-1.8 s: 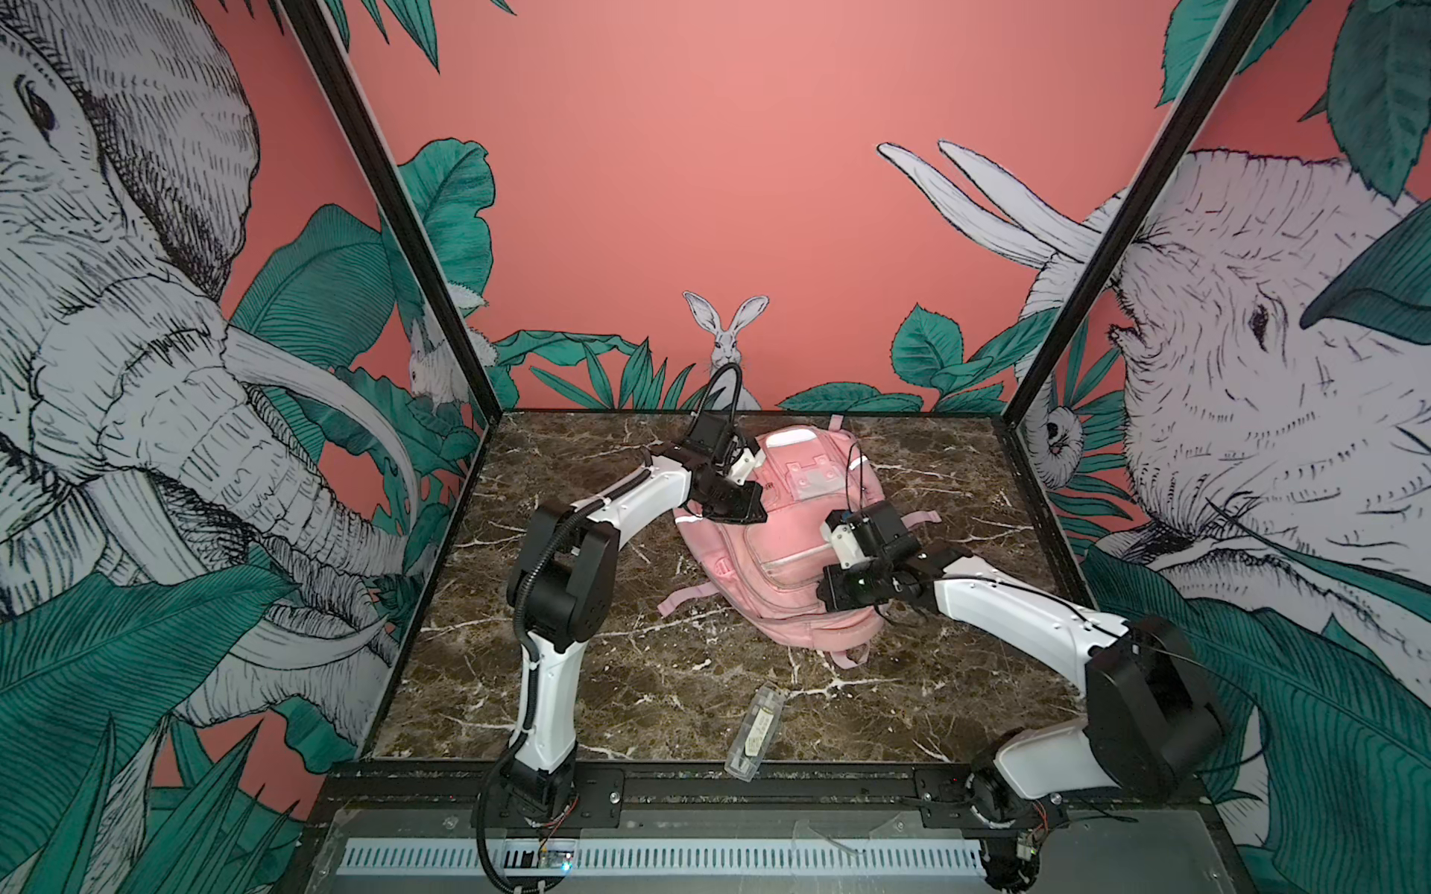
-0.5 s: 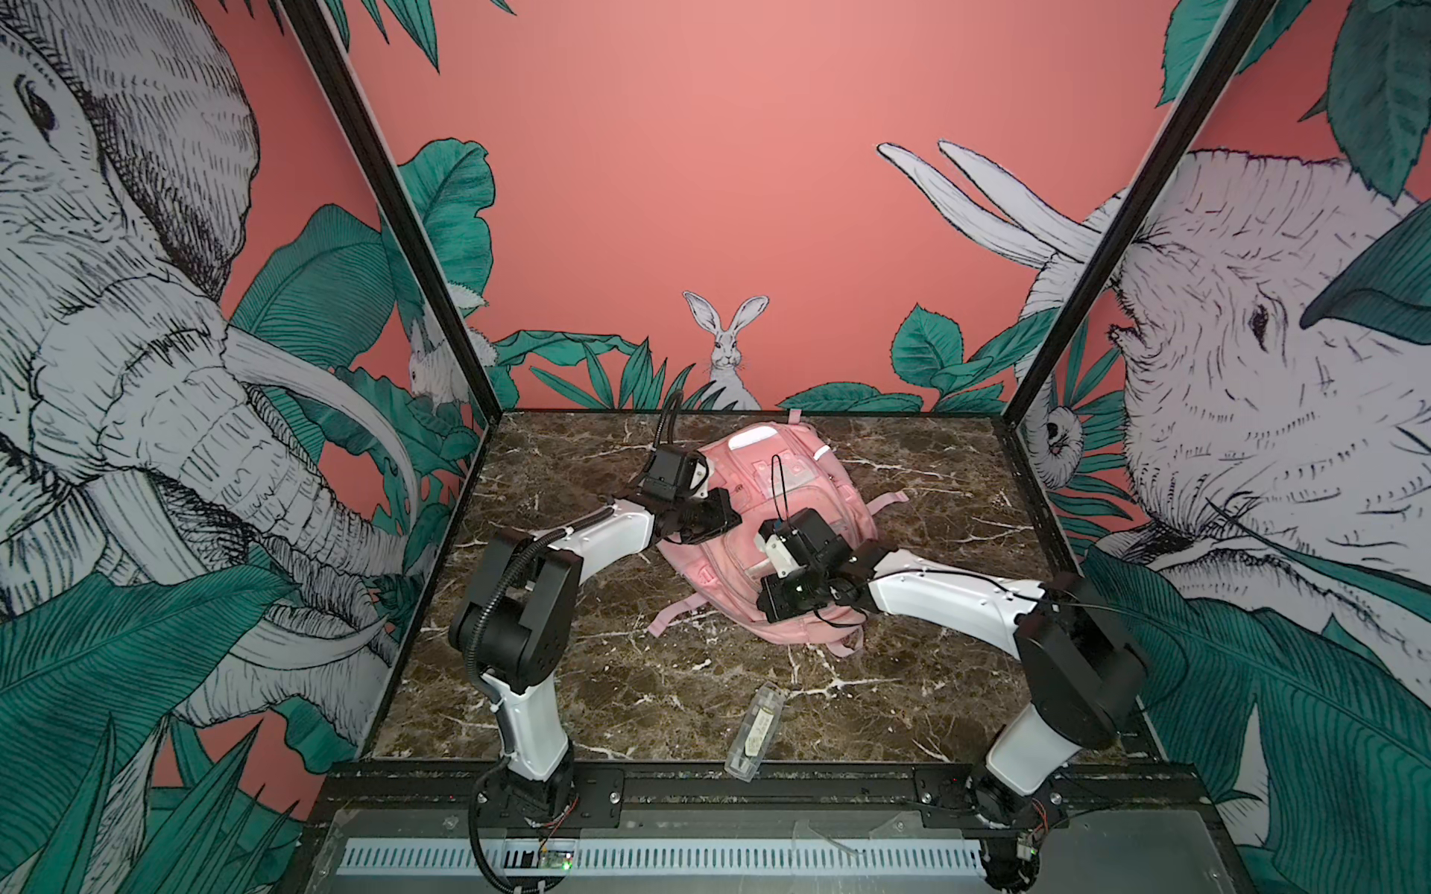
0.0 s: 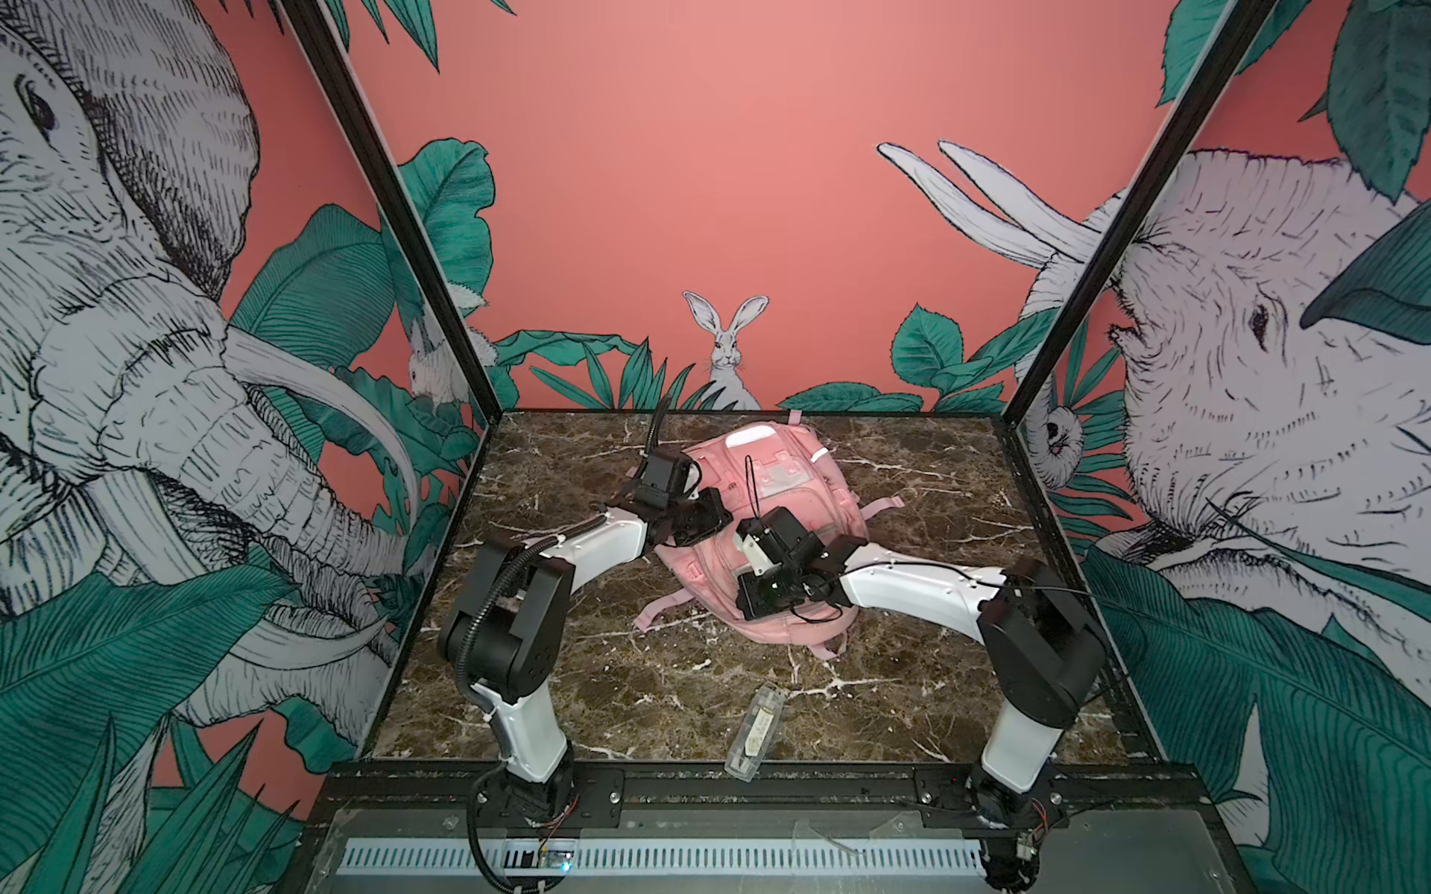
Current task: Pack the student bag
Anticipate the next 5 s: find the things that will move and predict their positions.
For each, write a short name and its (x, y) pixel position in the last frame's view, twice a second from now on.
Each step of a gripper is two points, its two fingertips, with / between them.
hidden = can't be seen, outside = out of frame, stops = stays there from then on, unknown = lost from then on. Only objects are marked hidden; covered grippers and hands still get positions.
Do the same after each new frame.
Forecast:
robot's left gripper: (732, 517)/(733, 516) (730, 520)/(730, 519) (732, 522)/(732, 522) (733, 525)/(734, 524) (735, 526)/(735, 526) (743, 526)/(744, 526) (743, 526)/(759, 518) (716, 522)/(752, 515) (698, 526)/(737, 523) (698, 564)/(737, 568) (719, 653)/(751, 663)
robot's right gripper: (735, 605)/(737, 605) (734, 607)/(736, 607) (739, 603)/(741, 603) (744, 583)/(745, 583) (740, 577)/(756, 576) (777, 588)/(800, 587) (793, 595)/(819, 595) (797, 596)/(827, 597) (793, 616)/(823, 616) (785, 648)/(817, 645) (781, 705)/(810, 700)

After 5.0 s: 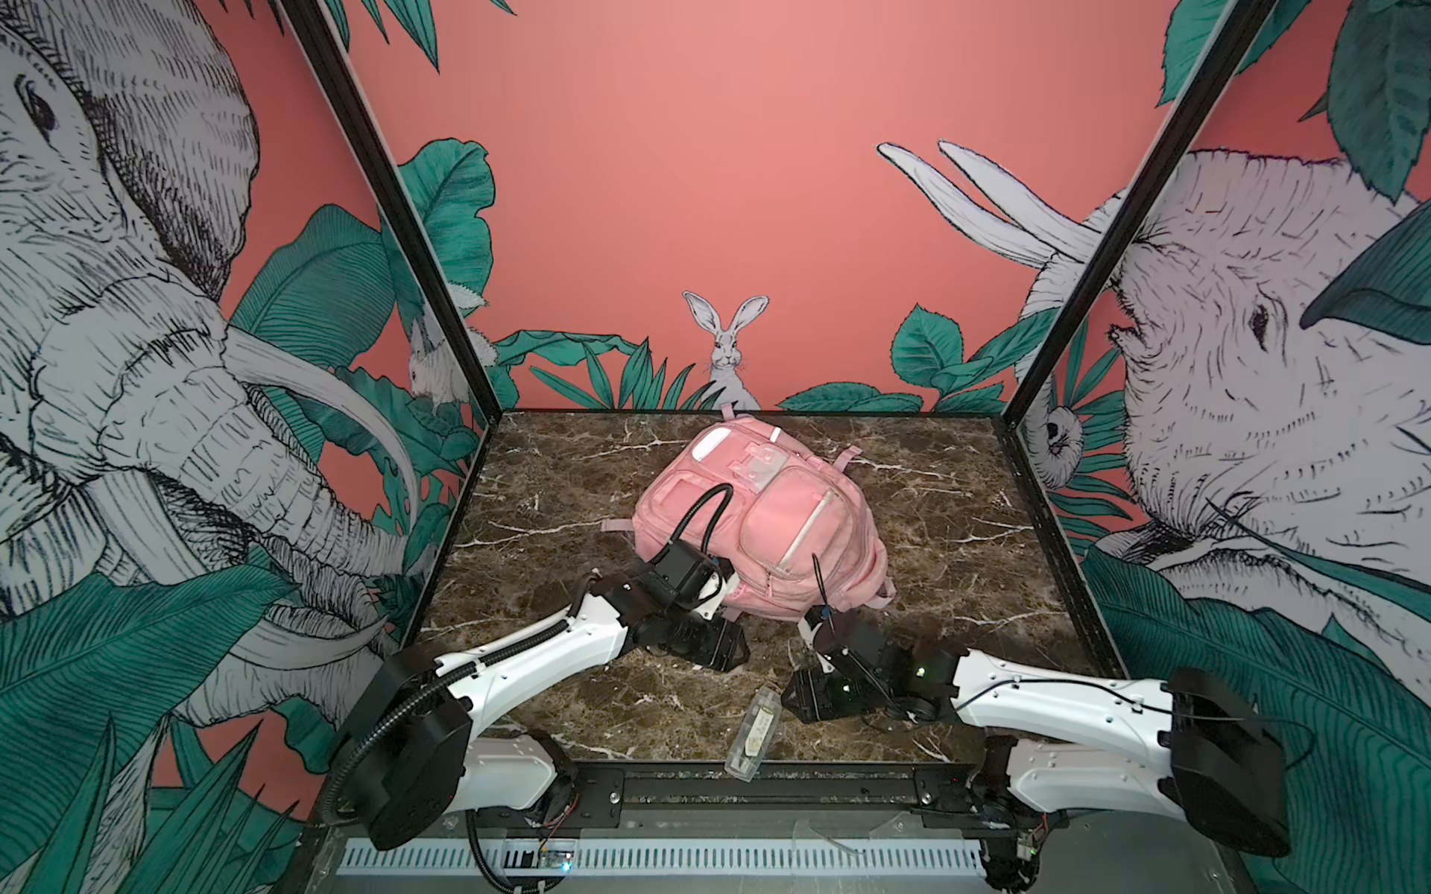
clear plastic pencil case: (756, 733) (756, 733) (756, 733) (756, 733) (753, 729) (753, 713) (760, 682) (772, 654) (785, 638) (792, 633) (797, 631)
robot's left gripper: (718, 647)/(751, 657) (729, 695)/(761, 716) (755, 699)/(790, 727) (753, 706)/(789, 734) (752, 709)/(781, 732) (755, 699)/(778, 715) (767, 670)/(790, 680) (777, 626)/(799, 631) (787, 620)/(808, 622) (796, 614)/(816, 614) (797, 613)/(817, 613)
robot's right gripper: (783, 702)/(812, 697) (801, 701)/(830, 699) (844, 688)/(873, 690) (854, 694)/(882, 695) (855, 695)/(882, 696) (851, 696)/(877, 695) (831, 681)/(861, 679) (800, 656)/(834, 650) (781, 647)/(811, 642) (788, 631)/(805, 629) (797, 628)/(805, 628)

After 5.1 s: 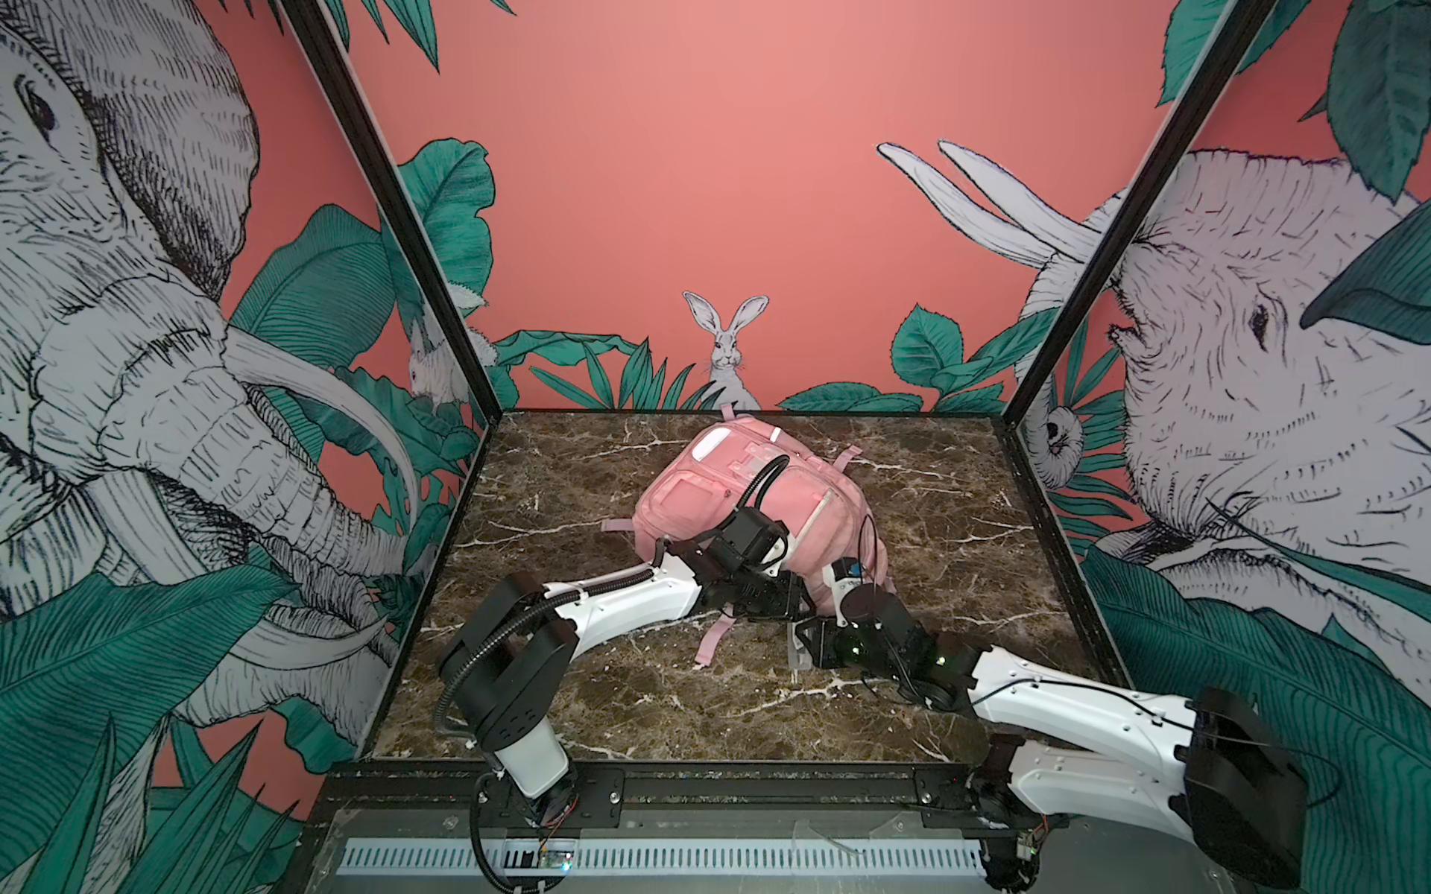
clear plastic pencil case: (798, 630) (803, 628) (816, 612) (834, 592) (870, 565) (888, 568) (886, 574) (881, 572) (863, 559) hidden hidden
robot's left gripper: (796, 614)/(818, 613) (783, 610)/(819, 613) (753, 573)/(792, 579) (755, 527)/(791, 539) (774, 510)/(803, 524) (815, 539)/(838, 560) (808, 552)/(823, 568) (815, 558)/(816, 558) (812, 523)/(813, 523) stops
robot's right gripper: (798, 628)/(806, 628) (803, 629)/(811, 629) (813, 617)/(820, 617) (830, 595)/(837, 596) (863, 568)/(868, 571) (883, 571)/(887, 575) (884, 578)/(888, 583) (880, 575)/(884, 579) (858, 562)/(861, 567) (823, 526)/(825, 531) (787, 512)/(792, 524)

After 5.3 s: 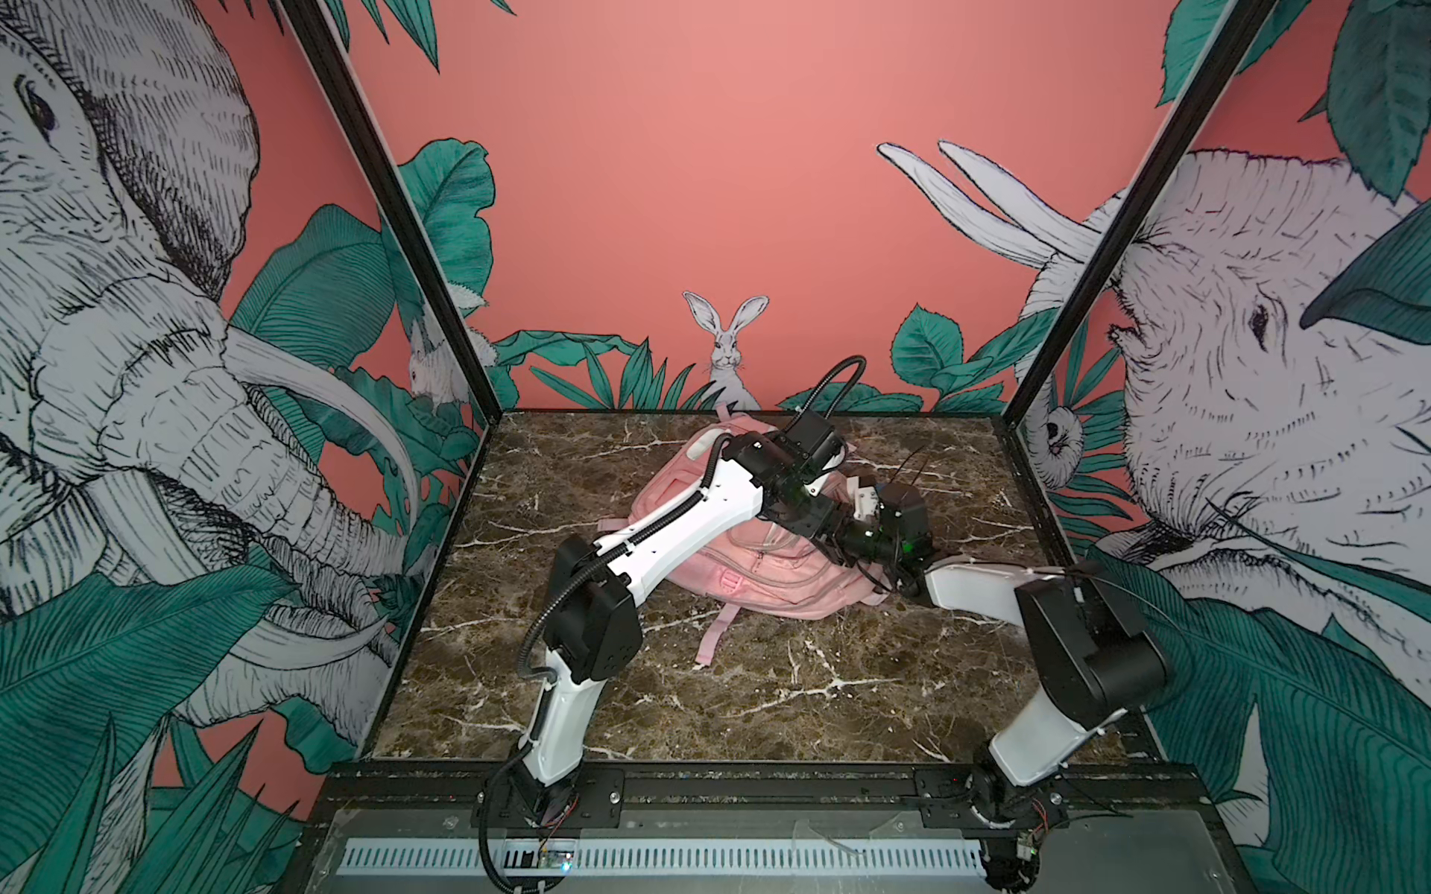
robot's left gripper: (810, 521)/(811, 521) (819, 523)/(820, 523) (809, 525)/(833, 535) (737, 504)/(761, 506) (745, 526)/(765, 527) (760, 529)/(761, 529) (761, 529)/(763, 529) (762, 530)/(763, 530) (755, 533)/(756, 532) (739, 528)/(740, 528) (742, 529)/(743, 529)
robot's right gripper: (791, 514)/(802, 532) (828, 548)/(848, 562) (832, 578)/(856, 588) (788, 581)/(805, 584) (758, 580)/(777, 582) (761, 580)/(781, 581) (777, 577)/(785, 578) (786, 582)/(788, 582) (807, 588)/(808, 588) (825, 599)/(840, 599) (773, 589)/(794, 588)

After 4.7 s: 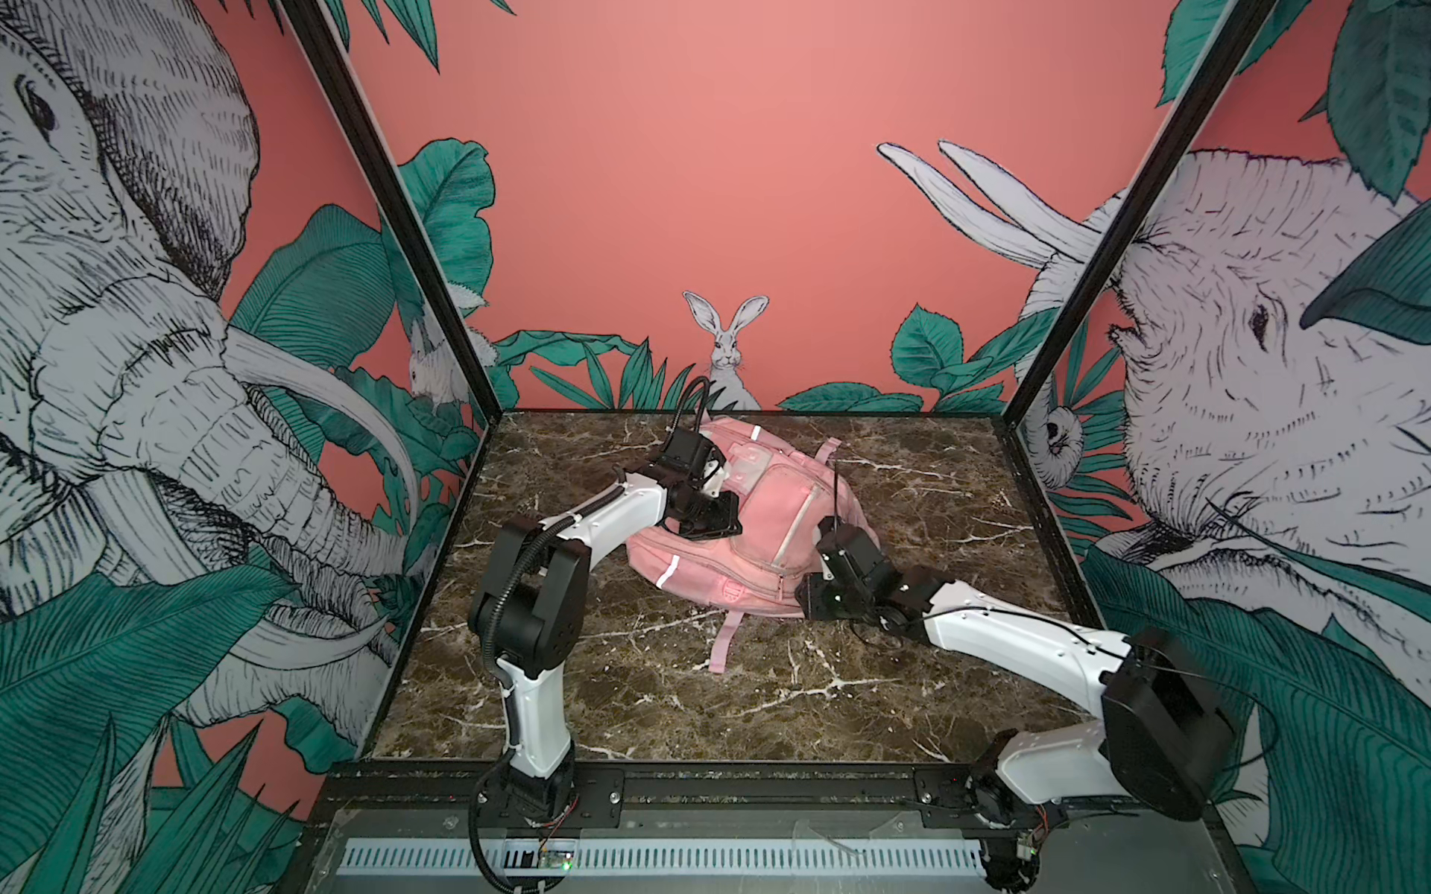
robot's left gripper: (741, 529)/(742, 529) (742, 530)/(743, 529) (740, 530)/(742, 530) (741, 535)/(742, 535) (737, 534)/(739, 534) (726, 504)/(737, 502) (692, 525)/(722, 521) (723, 565)/(733, 562) (716, 565)/(718, 564) stops
robot's right gripper: (797, 593)/(817, 592) (775, 589)/(789, 589) (784, 590)/(786, 590) (823, 578)/(825, 578) (815, 586)/(817, 585) (759, 594)/(761, 594) (738, 598)/(740, 597) (742, 600)/(744, 600) (810, 593)/(812, 592) (832, 564)/(834, 564) (830, 551)/(839, 550)

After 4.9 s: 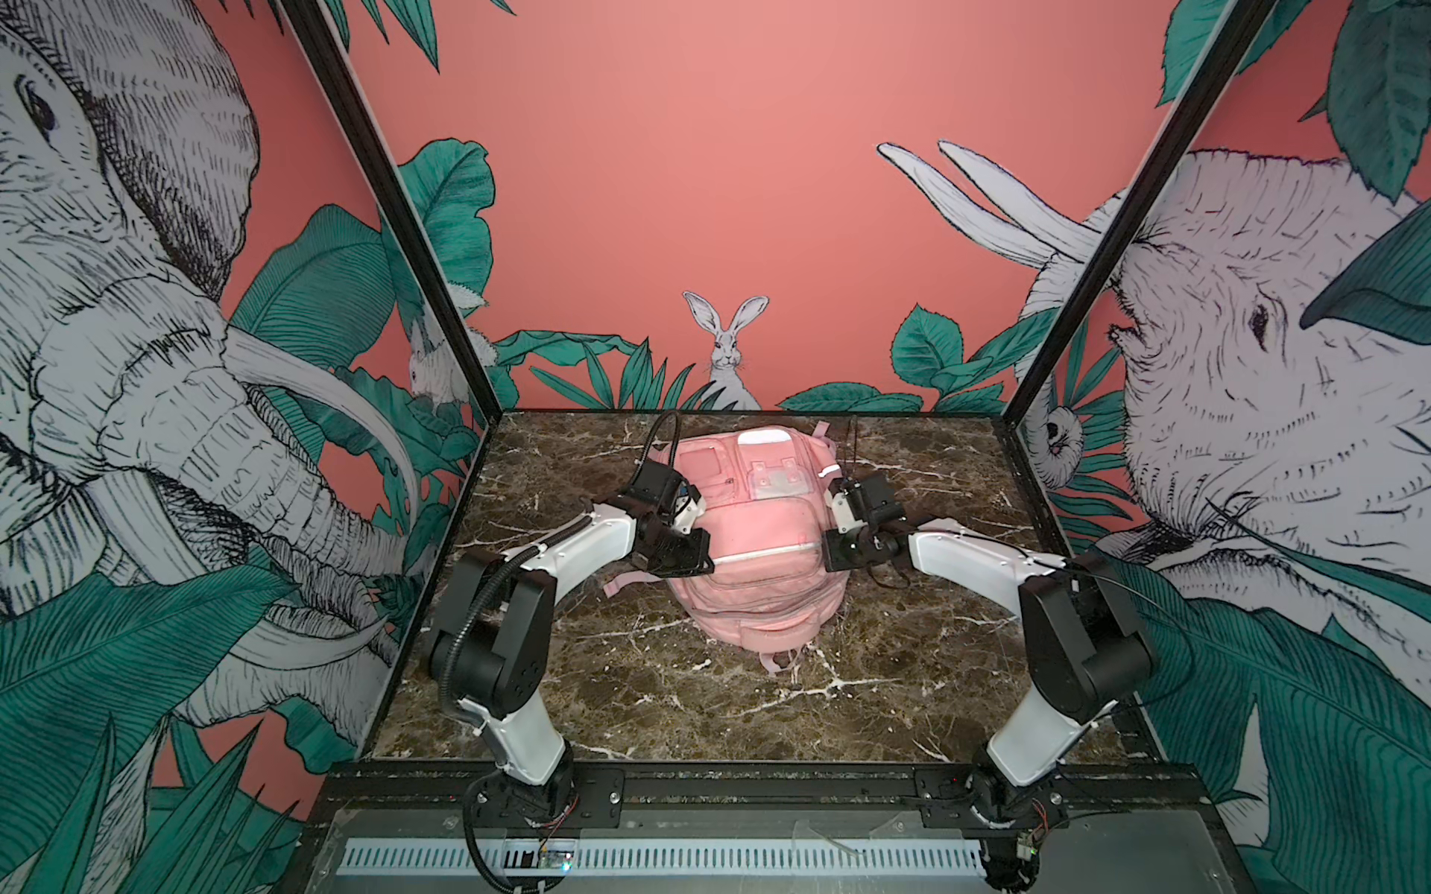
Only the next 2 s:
robot's left gripper: (709, 568)/(711, 568) (673, 559)/(709, 558) (567, 545)/(624, 538) (531, 540)/(587, 537) (558, 529)/(609, 533)
robot's right gripper: (829, 552)/(830, 552) (877, 539)/(921, 541) (932, 553)/(984, 558) (930, 539)/(980, 543) (923, 536)/(978, 538)

